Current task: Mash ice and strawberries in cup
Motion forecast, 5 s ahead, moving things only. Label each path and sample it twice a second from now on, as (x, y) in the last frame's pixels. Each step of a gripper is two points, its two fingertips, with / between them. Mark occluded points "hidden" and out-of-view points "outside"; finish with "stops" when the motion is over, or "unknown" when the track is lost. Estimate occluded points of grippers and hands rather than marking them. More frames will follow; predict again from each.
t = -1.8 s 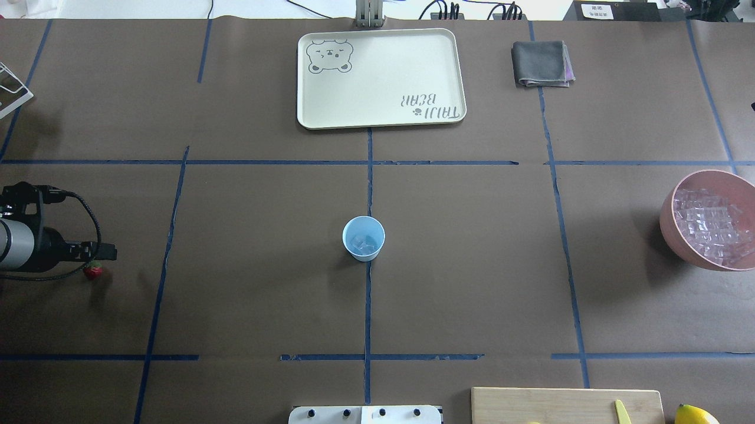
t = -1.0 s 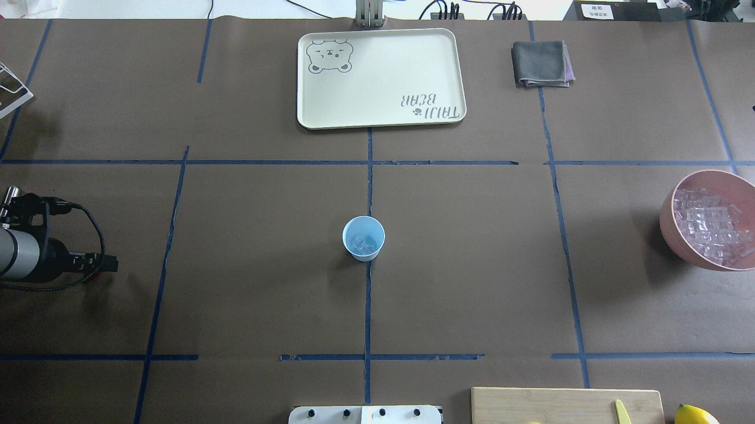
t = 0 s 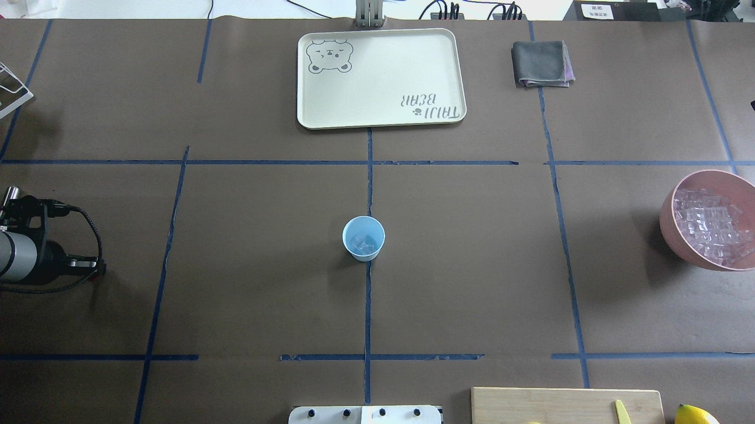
red strawberry: (93, 271) (104, 265) (170, 231) (260, 206) (334, 199) (354, 223) (360, 234) (359, 242) stops
robot's left gripper: (92, 269)/(107, 269) (97, 266)/(113, 266) (168, 227)/(186, 226) (261, 191)/(279, 187) (330, 199)/(346, 194) (351, 226)/(368, 222) (354, 234)/(370, 230) (342, 235)/(378, 226) (325, 223)/(372, 213) (243, 193)/(291, 188) (111, 172)/(158, 176)
robot's right gripper: (753, 109)/outside outside outside outside outside outside outside outside outside outside outside

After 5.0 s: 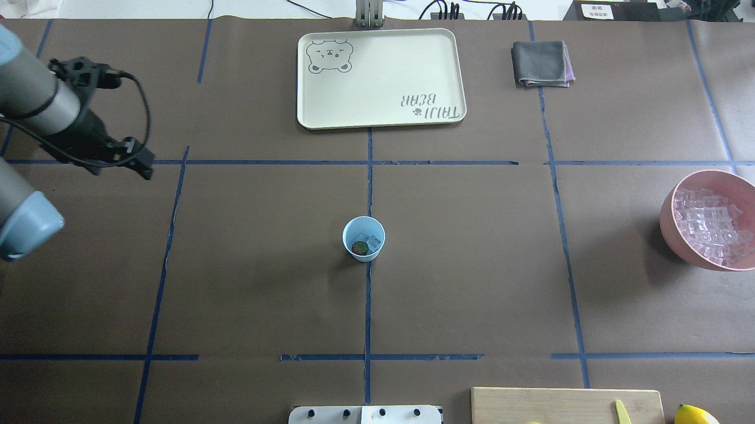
steel muddler with black tip: hidden hidden hidden (4, 224) (4, 224) (4, 224) (5, 223) (8, 221) (26, 194) (108, 177) (195, 160)
robot's left gripper: (108, 172)/(155, 176) outside/(44, 177) outside/(24, 193) outside/(19, 203) outside/(26, 211) outside/(31, 216) (0, 218)/(29, 219) (14, 212)/(27, 213) (36, 175)/(50, 176) (129, 130)/(143, 136) (217, 123)/(233, 130)

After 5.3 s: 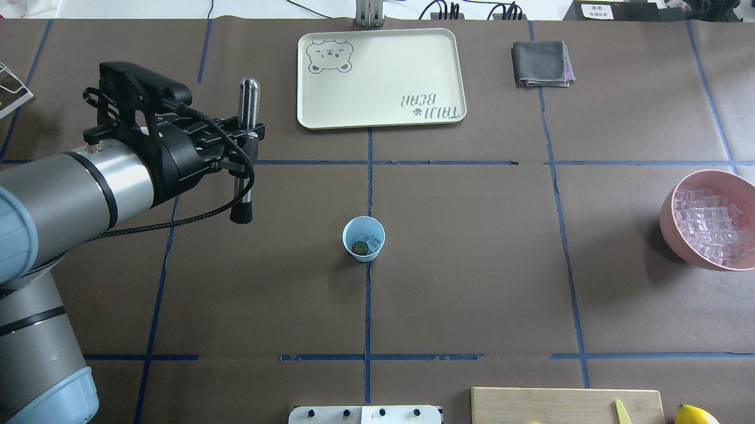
steel muddler with black tip: (245, 151) (287, 157) (307, 168) (324, 190) (343, 201) (352, 193) (353, 192) (354, 201) (355, 209) (355, 214) (355, 215)
robot's left gripper: (247, 122)/(263, 129) (287, 133)/(302, 139) (302, 138)/(317, 146) (323, 176)/(338, 184) (337, 181)/(352, 188) (348, 164)/(363, 171) (348, 169)/(362, 176) (349, 175)/(363, 182) (353, 185)/(367, 192) (353, 191)/(367, 198) (353, 194)/(367, 200)

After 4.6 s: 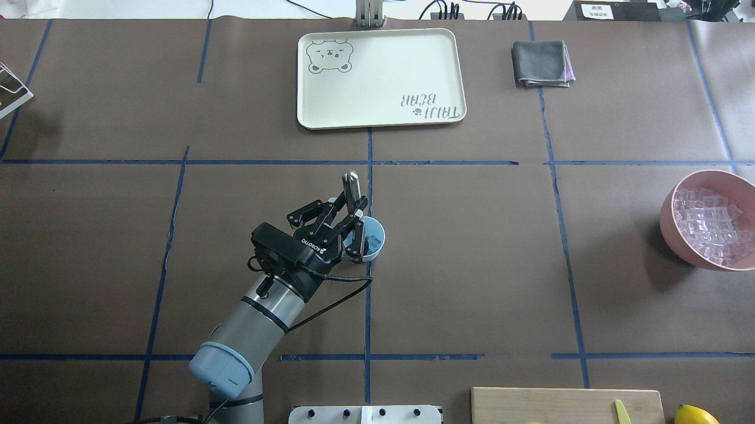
steel muddler with black tip: (355, 214) (356, 214) (361, 205) (337, 160) (272, 130) (200, 133) (119, 150) (60, 168) (22, 205) (0, 219) (0, 221)
robot's left gripper: (353, 192)/(367, 199) (353, 194)/(367, 201) (356, 181)/(370, 188) (336, 126)/(350, 134) (273, 89)/(284, 94) (202, 111)/(211, 112) (121, 131)/(129, 129) (66, 151)/(76, 147) (30, 190)/(41, 188) outside/(13, 207) (0, 212)/(13, 213)

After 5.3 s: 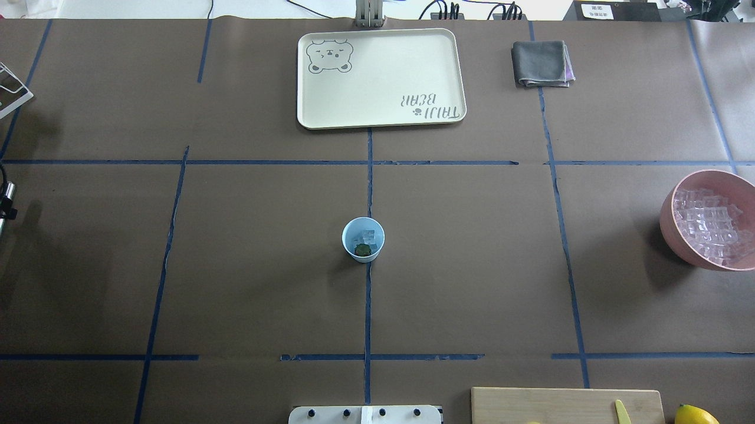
robot's left gripper: (4, 215)/(18, 216) outside/(29, 217) outside/(16, 210) outside outside outside stops

